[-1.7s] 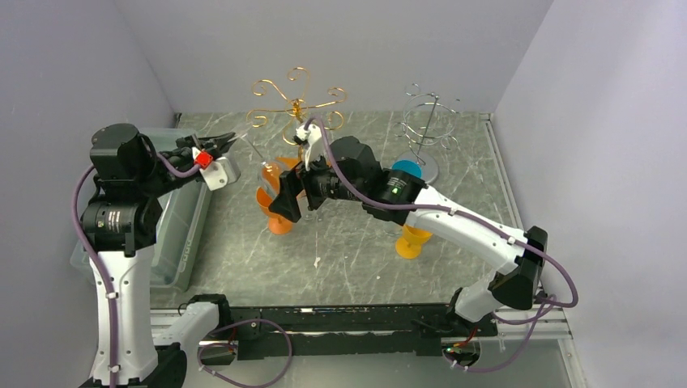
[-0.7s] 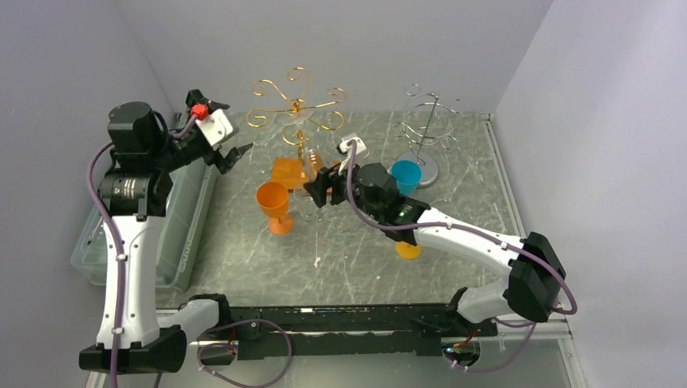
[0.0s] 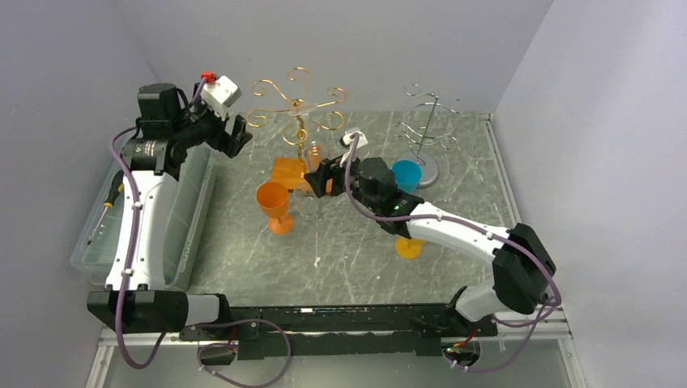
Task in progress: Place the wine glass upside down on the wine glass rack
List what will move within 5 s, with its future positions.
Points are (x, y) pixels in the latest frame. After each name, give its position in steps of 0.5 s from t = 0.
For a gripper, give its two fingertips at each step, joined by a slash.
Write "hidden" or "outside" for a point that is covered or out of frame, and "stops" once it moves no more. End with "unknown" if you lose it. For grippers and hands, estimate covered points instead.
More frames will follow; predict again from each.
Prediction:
clear wine glass: (313, 150) (307, 158) (305, 160) (303, 161) (302, 163) (303, 163) (305, 161) (305, 160) (300, 158) (303, 158) (306, 158)
robot's right gripper: (306, 174)/(325, 165) (301, 182)/(319, 173) (295, 182)/(313, 171) (293, 185)/(309, 172) (297, 189)/(314, 175) (297, 188)/(314, 174) (298, 182)/(315, 171) (296, 183)/(314, 170) (291, 180)/(308, 166) (294, 181)/(311, 166) (298, 180)/(314, 166)

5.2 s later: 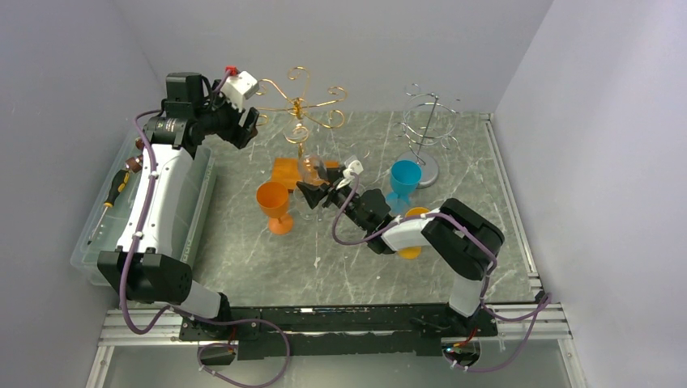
clear wine glass: (307, 159) (299, 155) (306, 160) (304, 159) (304, 158) (304, 160) (303, 159) (298, 157) (285, 153) (274, 149) (261, 151)
robot's left gripper: (237, 115)/(257, 132) (239, 117)/(259, 134) (241, 116)/(260, 134) (240, 116)/(260, 134) (240, 117)/(260, 135) (238, 119)/(263, 141) (249, 116)/(269, 134) (250, 116)/(265, 128) (245, 106)/(259, 116) (245, 96)/(259, 107) (248, 89)/(262, 101)
robot's right gripper: (298, 181)/(315, 168) (297, 184)/(320, 167) (313, 176)/(334, 157) (333, 95)/(358, 86) (331, 100)/(353, 95) (324, 90)/(343, 87) (328, 91)/(339, 89) (332, 95)/(342, 93) (335, 101)/(344, 99) (333, 108)/(341, 106) (324, 117)/(332, 116)

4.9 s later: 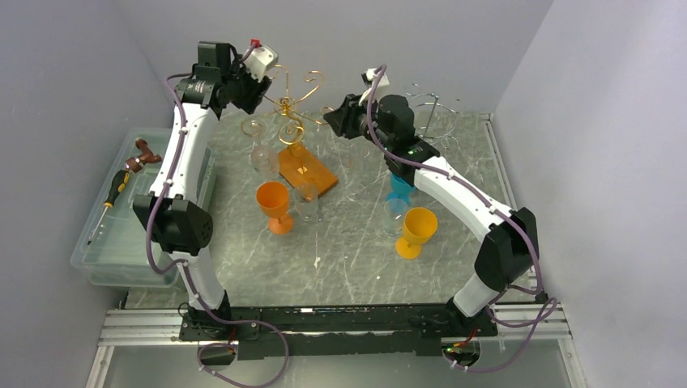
clear wine glass: (261, 151) (260, 146) (259, 141) stops
robot's left gripper: (248, 89)/(262, 101) (251, 85)/(264, 97) (258, 78)/(272, 93) (253, 67)/(275, 90) (246, 53)/(271, 78) (241, 52)/(267, 77) (233, 55)/(260, 80) (236, 55)/(264, 80) (234, 48)/(265, 69) (217, 59)/(251, 76) (209, 83)/(244, 97)
robot's right gripper: (324, 117)/(332, 115) (325, 121)/(331, 120) (328, 123)/(332, 123) (328, 123)/(333, 122) (325, 123)/(336, 122) (326, 122)/(339, 121) (327, 122)/(339, 121) (328, 122)/(340, 121) (327, 121)/(341, 120) (337, 121)/(360, 119) (351, 120)/(377, 118)

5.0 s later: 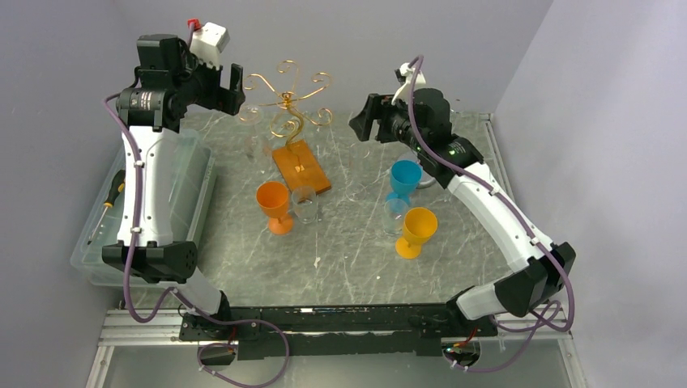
orange wine glass: (275, 206) (275, 206) (274, 207) (272, 209) (279, 197) (287, 181) (290, 165) (294, 150) (297, 141) (299, 147) (302, 153)
robot's left gripper: (210, 84)/(244, 97) (202, 93)/(238, 103) (197, 104)/(234, 115) (199, 108)/(235, 118) (202, 110)/(238, 121) (215, 105)/(247, 121) (246, 126)/(266, 141) (267, 126)/(274, 133) (265, 111)/(265, 111) (273, 120)/(273, 120) (289, 124)/(289, 124)
robot's right gripper: (351, 121)/(377, 119) (296, 185)/(316, 173) (285, 197)/(300, 189) (278, 196)/(287, 192) (284, 197)/(284, 197) (326, 144)/(326, 144) (346, 121)/(346, 121) (332, 117)/(332, 117) (318, 150)/(347, 132) (327, 154)/(355, 134) (296, 183)/(314, 163)

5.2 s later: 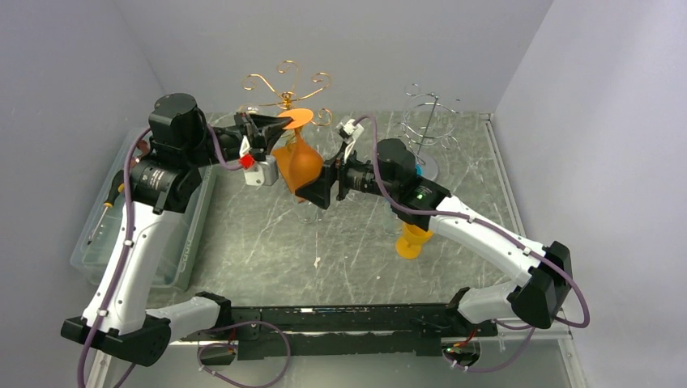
orange wine glass: (303, 155) (307, 147) (306, 145) (301, 147) (293, 144) (287, 147) (290, 152) stops
robot's left gripper: (292, 121)/(292, 123) (284, 101)/(294, 144) (249, 81)/(274, 122) (242, 86)/(270, 124) (239, 88)/(267, 125) (239, 88)/(267, 124) (240, 88)/(268, 123) (243, 88)/(270, 123) (248, 88)/(275, 122) (269, 76)/(290, 97) (274, 89)/(288, 103)
robot's right gripper: (297, 189)/(313, 171) (301, 176)/(320, 161) (302, 174)/(321, 162) (298, 176)/(317, 165) (290, 171)/(308, 160) (285, 175)/(302, 163) (290, 181)/(306, 168) (291, 184)/(313, 167) (299, 178)/(322, 162) (329, 135)/(352, 125) (332, 115)/(350, 111)

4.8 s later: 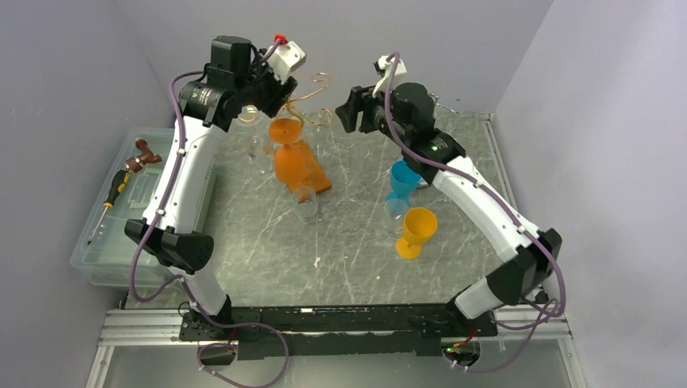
robot's left gripper: (273, 85)/(287, 100) (275, 93)/(286, 105) (279, 92)/(289, 102) (277, 92)/(285, 100) (285, 89)/(293, 96) (289, 88)/(300, 99) (284, 82)/(304, 98) (261, 75)/(285, 89) (273, 79)/(294, 93) (268, 60)/(296, 78) (225, 78)/(249, 90)
robot's right gripper: (337, 110)/(358, 104) (327, 116)/(338, 113) (326, 117)/(330, 116) (324, 118)/(326, 118) (324, 135)/(324, 135) (333, 145)/(339, 144) (340, 98)/(350, 98) (329, 107)/(340, 106) (330, 108)/(338, 107) (334, 111)/(337, 111) (337, 111)/(340, 111)

